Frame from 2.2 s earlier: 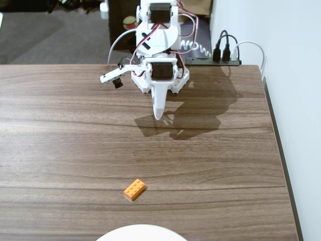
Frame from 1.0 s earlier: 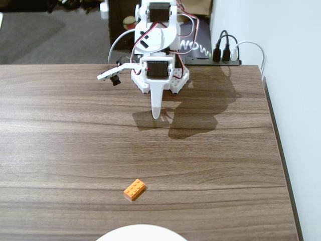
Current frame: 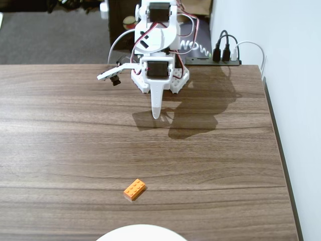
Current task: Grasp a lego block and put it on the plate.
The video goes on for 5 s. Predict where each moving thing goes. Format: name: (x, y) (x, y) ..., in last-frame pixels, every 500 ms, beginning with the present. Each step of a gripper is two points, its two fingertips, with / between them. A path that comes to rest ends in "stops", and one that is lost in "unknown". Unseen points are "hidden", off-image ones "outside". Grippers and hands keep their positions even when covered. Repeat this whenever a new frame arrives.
gripper: (156, 118)/(156, 118) (156, 118)/(156, 118) (153, 119)/(153, 119) (137, 118)/(137, 118) (124, 125)/(124, 125) (115, 138)/(115, 138) (119, 141)/(135, 147) (119, 135)/(154, 149) (115, 134)/(164, 149) (112, 139)/(163, 153) (108, 146)/(158, 159)

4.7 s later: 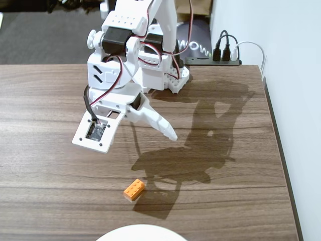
orange lego block: (134, 189) (134, 189) (134, 189) (134, 189) (134, 189) (134, 189) (134, 189) (128, 186) (125, 185) (125, 184) (125, 189)
gripper: (112, 141)/(162, 155) (109, 151)/(159, 164) (118, 167)/(163, 186) (123, 175)/(160, 201) (122, 183)/(160, 208) (124, 184)/(154, 201) (124, 186)/(143, 197) (123, 186)/(132, 191) (123, 187)/(129, 190) (122, 187)/(128, 190) (122, 190)/(130, 192)

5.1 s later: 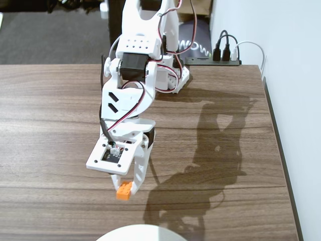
orange lego block: (125, 190) (134, 217) (138, 236) hidden hidden hidden hidden hidden hidden hidden hidden
gripper: (120, 193)/(128, 194) (129, 221)/(138, 222) outside outside (143, 215)/(160, 219) (159, 173)/(176, 175) (171, 150)/(188, 151) (171, 131)/(187, 131) (173, 116)/(176, 116) (173, 112)/(173, 112) (158, 117)/(158, 117)

